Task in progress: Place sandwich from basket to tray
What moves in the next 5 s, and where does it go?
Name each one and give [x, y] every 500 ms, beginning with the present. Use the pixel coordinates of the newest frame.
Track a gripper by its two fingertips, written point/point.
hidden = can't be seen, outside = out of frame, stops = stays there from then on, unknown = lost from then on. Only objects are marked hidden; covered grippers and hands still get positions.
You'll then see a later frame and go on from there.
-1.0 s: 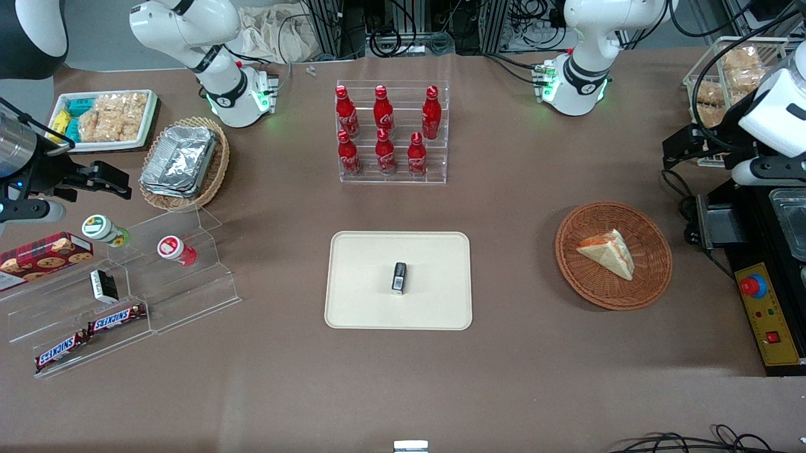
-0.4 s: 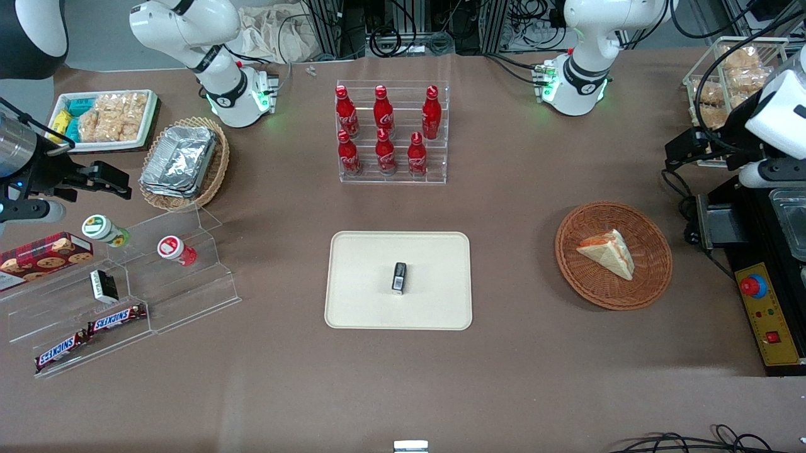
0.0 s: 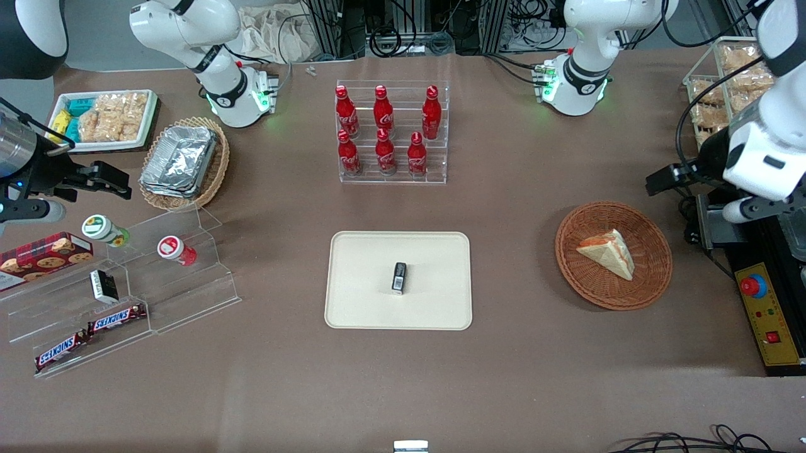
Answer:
triangular sandwich: [609, 254] [609, 254] [609, 254] [609, 254] [606, 251] [579, 232] [553, 213] [510, 229] [466, 264] [455, 275] [456, 278]
gripper: [652, 200]/[698, 187] [622, 236]/[652, 212] [603, 246]/[624, 220] [601, 259]/[617, 233] [604, 259]/[615, 243] [634, 232]/[641, 224] [593, 187]/[602, 185] [484, 206]/[493, 208] [459, 257]/[467, 257] [450, 269]/[460, 269] [443, 279]/[478, 277]

